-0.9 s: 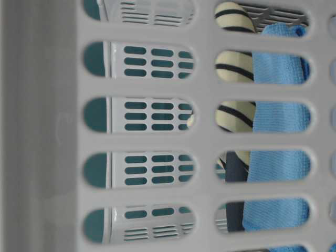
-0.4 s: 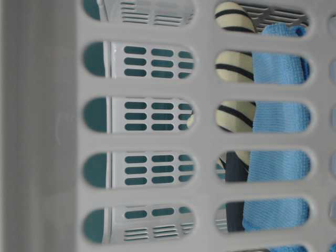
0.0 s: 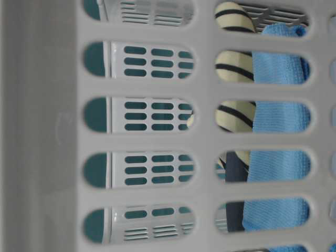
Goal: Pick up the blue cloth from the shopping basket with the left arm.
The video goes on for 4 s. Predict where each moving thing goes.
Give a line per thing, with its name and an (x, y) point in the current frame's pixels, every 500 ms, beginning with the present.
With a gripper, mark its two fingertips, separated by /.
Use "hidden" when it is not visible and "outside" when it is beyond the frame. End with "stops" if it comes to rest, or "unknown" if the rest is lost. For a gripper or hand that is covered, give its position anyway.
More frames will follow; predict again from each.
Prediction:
blue cloth: (282, 141) (282, 141) (282, 141) (286, 144) (216, 143) hidden hidden hidden hidden
robot gripper: outside (107, 140)/(108, 146) (208, 126)/(206, 135) (317, 133)/(313, 141) (230, 130)/(227, 139) outside outside outside outside

